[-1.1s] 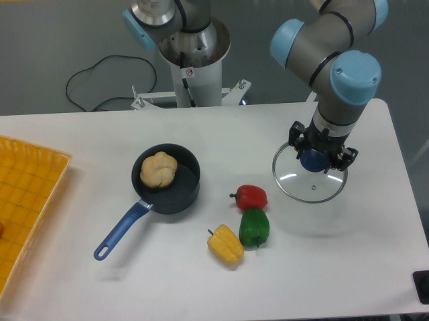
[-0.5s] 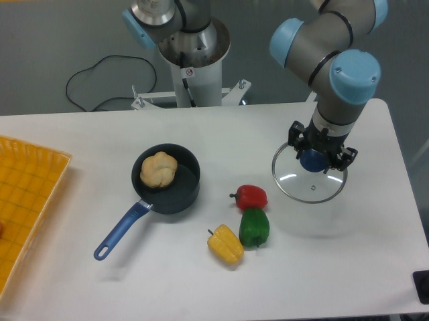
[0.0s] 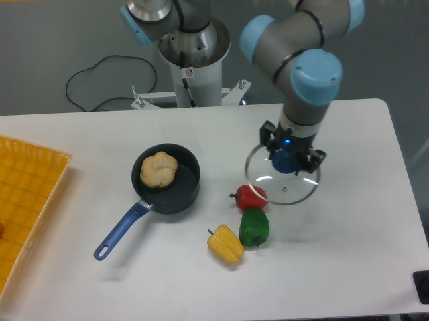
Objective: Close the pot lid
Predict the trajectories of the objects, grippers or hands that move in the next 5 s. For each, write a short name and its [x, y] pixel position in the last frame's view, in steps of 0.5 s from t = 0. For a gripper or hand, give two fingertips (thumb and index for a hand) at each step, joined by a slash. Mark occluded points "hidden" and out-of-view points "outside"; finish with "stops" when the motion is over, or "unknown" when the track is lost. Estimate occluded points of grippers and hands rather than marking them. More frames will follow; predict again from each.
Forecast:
glass lid with blue knob: [282, 174] [231, 171] [191, 163] [176, 164] [170, 168] [167, 170] stops
human hand: outside outside [109, 318]/[98, 320] [109, 298]/[97, 305] [111, 295]/[98, 301] [109, 290]/[97, 297] [108, 287]/[95, 294] [109, 288]/[95, 295] [109, 289]/[96, 296] [110, 285]/[94, 285] [112, 274]/[90, 260]
gripper: [298, 171]/[279, 160] [245, 169]/[227, 157] [199, 162]/[183, 149] [182, 161]/[168, 148] [176, 167]/[161, 154] [175, 170]/[161, 158] [172, 170]/[158, 157] [172, 172]/[158, 159] [171, 172]/[157, 160] [174, 174]/[154, 156] [176, 175]/[152, 154]

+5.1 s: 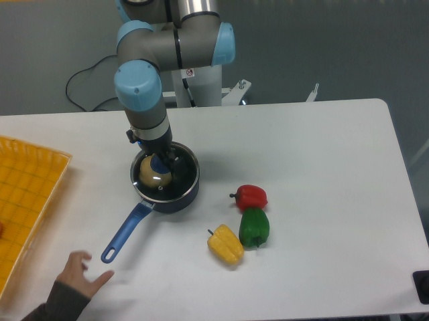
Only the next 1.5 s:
glass lid with blue knob: [165, 172] [163, 184] [161, 196] [160, 203]
dark saucepan with blue handle: [160, 185] [156, 196] [153, 207] [151, 213]
round bread roll: [157, 171] [157, 180] [158, 190] [158, 196]
human hand: [112, 273]/[90, 257] [106, 265]/[89, 246] [100, 257]/[89, 234] [97, 253]/[88, 228]
gripper: [176, 175]/[152, 154] [186, 170]/[159, 150] [246, 169]/[214, 152] [312, 169]/[278, 151]

